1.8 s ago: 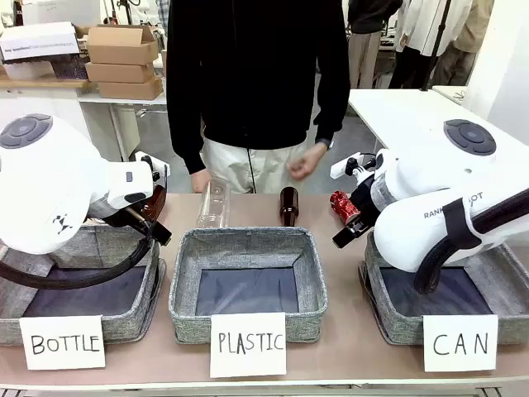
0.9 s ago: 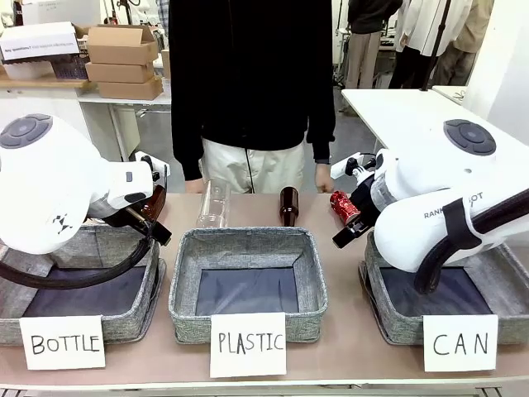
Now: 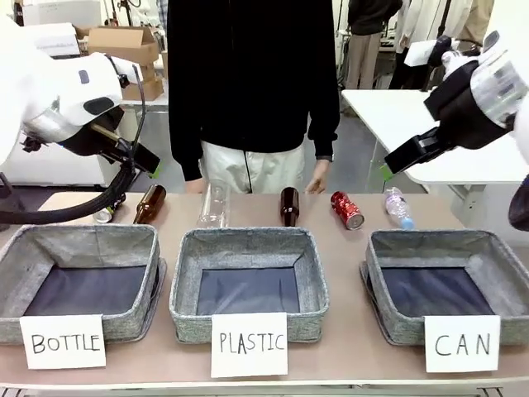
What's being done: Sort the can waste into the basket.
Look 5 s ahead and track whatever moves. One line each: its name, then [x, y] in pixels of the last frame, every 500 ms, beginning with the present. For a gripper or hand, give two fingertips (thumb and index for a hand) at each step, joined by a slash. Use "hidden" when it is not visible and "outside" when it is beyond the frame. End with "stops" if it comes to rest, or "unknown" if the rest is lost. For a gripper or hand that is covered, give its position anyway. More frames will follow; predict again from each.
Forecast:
brown glass bottle: [288, 207] [288, 207] [288, 207] [288, 207] [275, 200] [262, 145] [255, 61] [245, 12] [229, 17] [212, 22] [132, 188]
hand on the left: [205, 194]/[198, 204] [206, 194]/[198, 204] [205, 194]/[198, 204] [205, 193]/[198, 203] [205, 193]/[198, 204] [205, 194]/[198, 205] [206, 194]/[198, 205] [210, 167]/[201, 177] [219, 97]/[207, 106] [228, 28]/[213, 35] [149, 191]/[118, 189]
hand on the right: [307, 191]/[316, 195] [307, 189]/[312, 194] [293, 166]/[294, 179] [281, 183]/[291, 195] [265, 190]/[283, 206] [259, 133]/[268, 151] [262, 51]/[254, 63] [264, 11]/[246, 21] [262, 31]/[248, 49] [260, 51]/[250, 76] [284, 138]/[284, 150]
robot's left gripper: [153, 170]/[115, 155] [163, 143]/[134, 152] [59, 48]/[70, 98] [60, 85]/[68, 128] [51, 68]/[62, 114] [63, 81]/[61, 120] [106, 114]/[76, 132] [77, 72]/[44, 92] outside outside outside
robot's right gripper: [424, 156]/[385, 170] [403, 180]/[377, 169] [455, 156]/[473, 106] [475, 123]/[514, 68] [474, 130]/[509, 74] stops

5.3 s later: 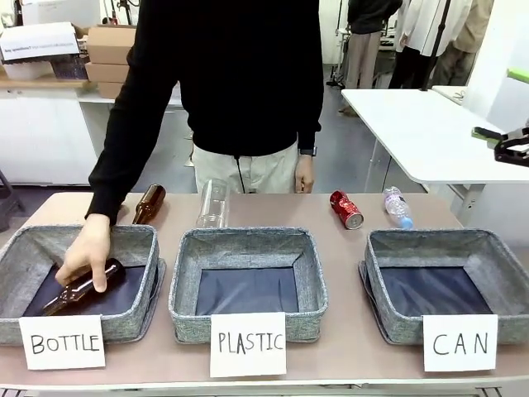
black drink can: [108, 205] [108, 205] [108, 205] [108, 205] [108, 205] [108, 205] [108, 205] [107, 198] [103, 179] [99, 160] [97, 155]
small water bottle with blue cap: [398, 208] [398, 208] [398, 208] [398, 208] [398, 208] [398, 208] [362, 165] [299, 123] [280, 188] [260, 253] [248, 291]
hand on the left: [101, 289]/[60, 281] [155, 156]/[141, 167] [200, 191]/[192, 200] [192, 195]/[185, 205] [194, 195]/[187, 205] [201, 194]/[194, 205] [204, 195]/[197, 205] [203, 194]/[196, 205] [201, 193]/[194, 203] [199, 191]/[192, 201] [196, 191]/[190, 201]
hand on the right: [298, 189]/[304, 194] [298, 190]/[304, 195] [289, 191]/[296, 196] [283, 190]/[290, 196] [287, 188]/[295, 194] [333, 191]/[348, 194] [345, 163]/[364, 170] [282, 117]/[294, 140] [267, 169]/[286, 195] [253, 222]/[277, 251] [252, 242]/[276, 269]
robot's left gripper: outside outside [29, 83]/outside [107, 148]/[85, 158] [108, 158]/[84, 167] [117, 178]/[88, 184] [129, 188]/[102, 195] [121, 203]/[118, 204] [126, 205]/[112, 208] [124, 192]/[112, 195] [108, 137]/[94, 145]

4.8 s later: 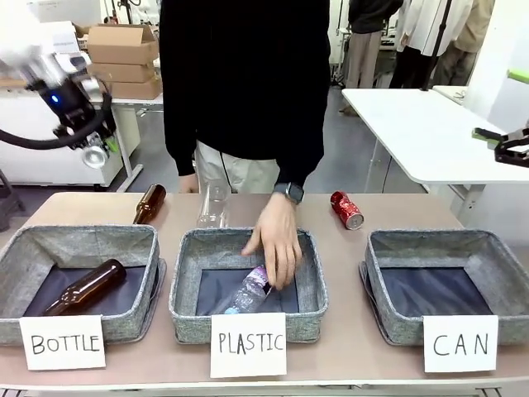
black drink can: [97, 149] [97, 164] [97, 178] [208, 208] [347, 242] [409, 245] [415, 260] [420, 287] stops
tall clear plastic bottle: [214, 206] [214, 206] [214, 206] [214, 206] [214, 206] [214, 205] [217, 181] [241, 72] [244, 27] [242, 26] [239, 33]
hand on the left: [198, 189]/[191, 200] [195, 193]/[188, 203] [192, 196]/[186, 206] [196, 193]/[189, 201] [201, 187]/[193, 194] [222, 186]/[196, 199] [235, 178]/[200, 190] [229, 72]/[243, 90] [225, 25]/[258, 50] [225, 24]/[257, 48] [220, 25]/[254, 50]
hand on the right: [244, 253]/[272, 285] [264, 225]/[282, 245] [284, 197]/[293, 205] [289, 191]/[295, 197] stops
robot's left gripper: [116, 150]/[103, 156] [89, 170]/[75, 178] [105, 168]/[92, 176] [265, 186]/[256, 185] [397, 230]/[389, 225] [433, 263]/[425, 257] [437, 245]/[419, 234] [434, 244]/[417, 233] [407, 223]/[385, 215] [271, 120]/[244, 132] [99, 57]/[95, 98]
robot's right gripper: [475, 131]/[509, 75] [475, 131]/[509, 74] [478, 130]/[513, 73] outside outside outside outside outside outside outside [468, 61]/[476, 0]

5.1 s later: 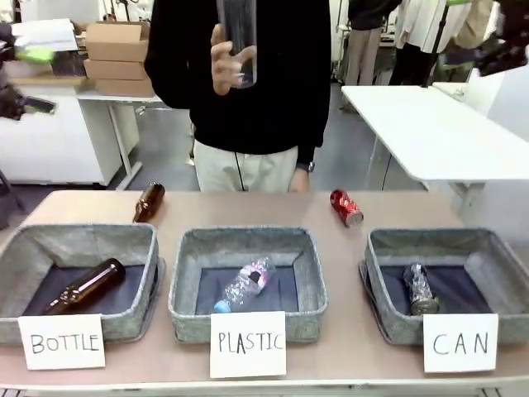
red soda can: [346, 210] [346, 210] [346, 210] [346, 210] [346, 210] [346, 210] [346, 210] [347, 210] [349, 211] [350, 212] [361, 203]
brown glass bottle: [149, 205] [149, 205] [149, 205] [149, 205] [149, 205] [149, 205] [149, 205] [152, 204] [183, 163] [236, 36] [171, 93]
tall clear plastic bottle: [238, 35] [206, 266] [219, 278] [228, 284] [232, 286] stops
small water bottle with blue cap: [246, 285] [246, 285] [263, 293] [270, 296] stops
hand on the left: [218, 26]/[254, 50] [229, 232]/[186, 258] [246, 253]/[195, 272] [237, 233]/[200, 245] [210, 185]/[203, 192] [201, 193]/[193, 202] [192, 190]/[185, 199] [192, 176]/[182, 180] [197, 168]/[175, 166] [248, 48]/[238, 45] [188, 94]/[165, 92]
robot's left gripper: [65, 62]/[68, 106] [24, 76]/[38, 121] [26, 70]/[40, 115] stops
robot's right gripper: [447, 66]/[452, 5] [433, 71]/[436, 10] [434, 68]/[437, 6] [433, 73]/[433, 14] [410, 148]/[378, 139] [408, 178]/[375, 172] [375, 187]/[345, 185] [364, 206]/[335, 207] [351, 218]/[340, 218] [350, 220]/[344, 220] [356, 219]/[342, 220]

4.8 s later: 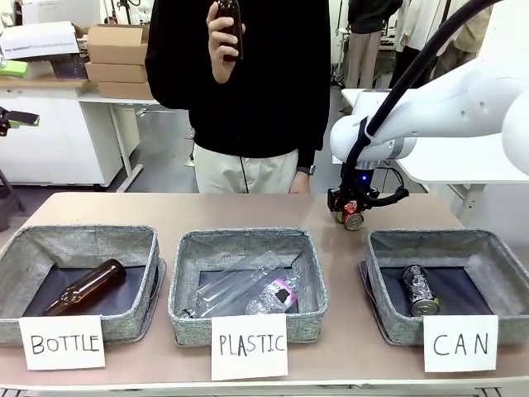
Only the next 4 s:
black drink can: [422, 290] [422, 290] [422, 290] [422, 290] [415, 282] [411, 276] stops
red soda can: [350, 212] [378, 191] [452, 228] [463, 243] [452, 279] [446, 306] stops
brown glass bottle: [229, 20] [84, 204] [56, 278] [60, 288] stops
hand on the left: [243, 27]/[232, 22] [106, 194]/[65, 199] [69, 268]/[29, 277] [122, 167]/[100, 169] [170, 170]/[158, 176] [194, 193]/[187, 204] [193, 194]/[186, 205] [199, 194]/[191, 204] [205, 193]/[196, 204]
robot's right gripper: [355, 220]/[341, 220] [374, 201]/[360, 202] [477, 244]/[463, 247] [475, 257]/[463, 264] [478, 246]/[459, 256] [472, 234]/[449, 243] [443, 178]/[437, 154] [439, 151]/[454, 113] [439, 157]/[450, 122]

